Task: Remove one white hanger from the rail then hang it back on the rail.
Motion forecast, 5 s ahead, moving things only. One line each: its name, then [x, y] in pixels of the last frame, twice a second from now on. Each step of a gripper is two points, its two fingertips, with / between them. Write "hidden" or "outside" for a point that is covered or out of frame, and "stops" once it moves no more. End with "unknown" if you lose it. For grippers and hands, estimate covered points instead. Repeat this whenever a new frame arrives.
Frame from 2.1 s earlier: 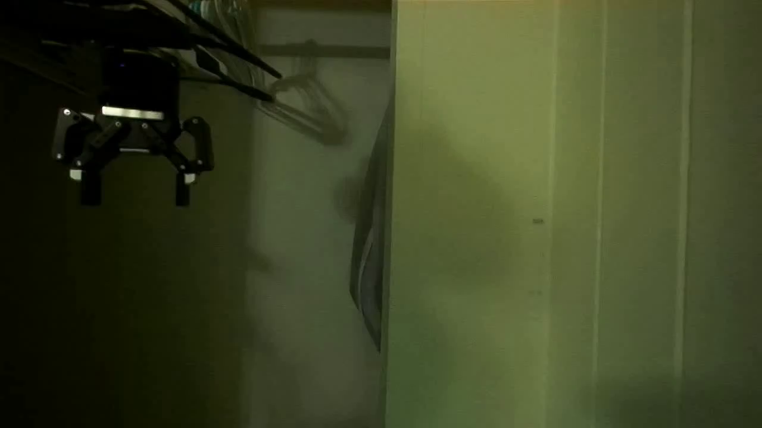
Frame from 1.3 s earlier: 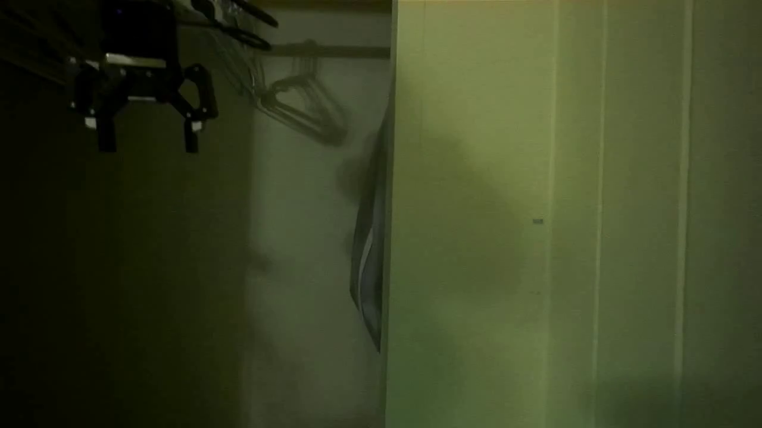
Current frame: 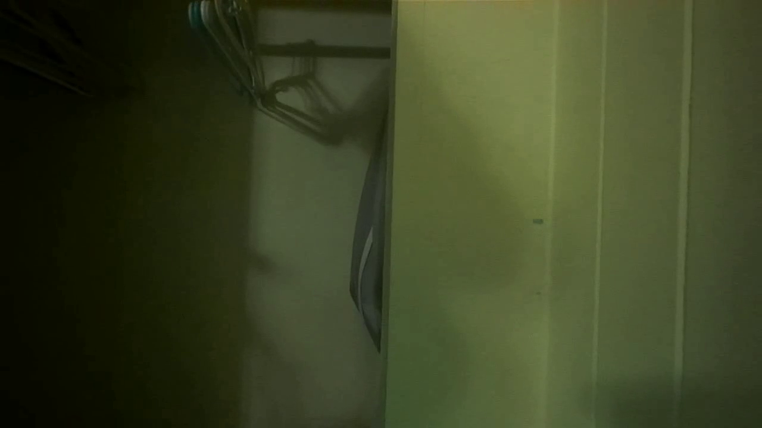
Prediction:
white plastic hanger: [240, 31] [240, 31] [240, 31] [240, 31] [241, 30] [243, 29] [268, 22] [296, 21] [298, 57] [284, 120] [282, 156]
gripper: outside outside outside outside outside outside outside outside outside [263, 91]/[260, 91] [260, 114]/[257, 114]

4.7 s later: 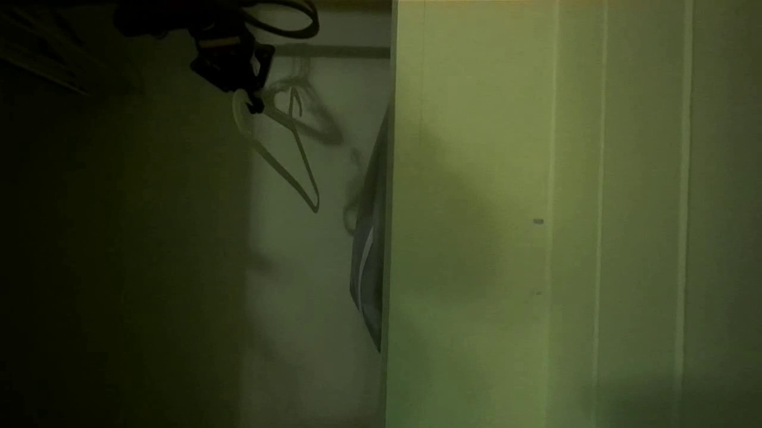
white plastic hanger: [280, 144] [284, 163] [276, 257] [258, 317] [264, 339] [277, 355] [281, 368] [280, 376] [280, 383] [284, 394] [291, 397]
gripper: [260, 111]/[257, 111] [262, 122]/[259, 123] [260, 228]/[257, 229] [239, 294]/[237, 294] [241, 306]/[238, 306] [255, 338]/[252, 339] [263, 351]/[260, 351] [263, 352]/[260, 352] [263, 365]/[260, 365] [269, 377]/[266, 377] [276, 378]/[273, 378]

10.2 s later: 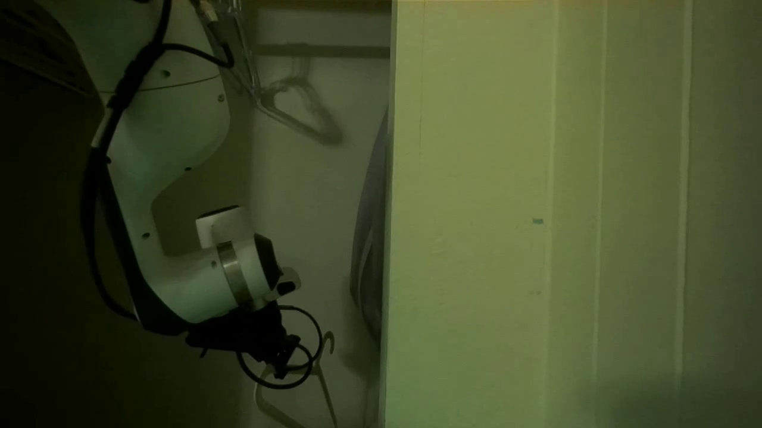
white plastic hanger: [300, 394] [297, 397] [300, 391] [306, 381] [289, 341] [287, 268] [302, 235] [314, 184] [324, 112] [326, 101] [322, 46]
gripper: [284, 376]/[282, 376] [279, 387]/[277, 387] [279, 392]/[276, 392] [285, 373]/[283, 373] [269, 336]/[267, 335] [261, 267]/[259, 266] [281, 219]/[278, 218] [288, 191]/[286, 190] [295, 117]/[293, 117] [298, 107]/[296, 106] [298, 55]/[296, 54]

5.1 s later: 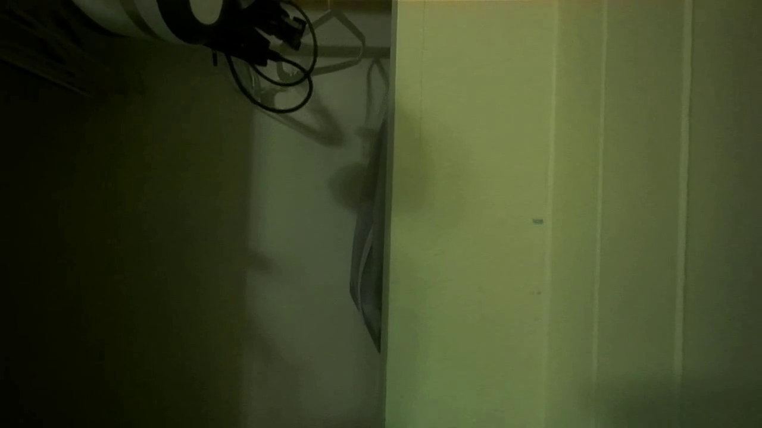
white plastic hanger: [321, 38] [346, 22] [359, 33] [350, 34] [352, 34] [354, 33] [356, 33] [348, 34] [333, 24] [324, 24] [317, 25]
gripper: [297, 48]/[295, 47] [327, 31]/[325, 31] [331, 41]/[329, 41] [323, 40]/[321, 41] [320, 40]/[317, 41] [321, 40]/[319, 40] [323, 40]/[321, 40] [320, 39]/[318, 40] [320, 5]/[318, 6] outside/[319, 8] outside/[292, 11]

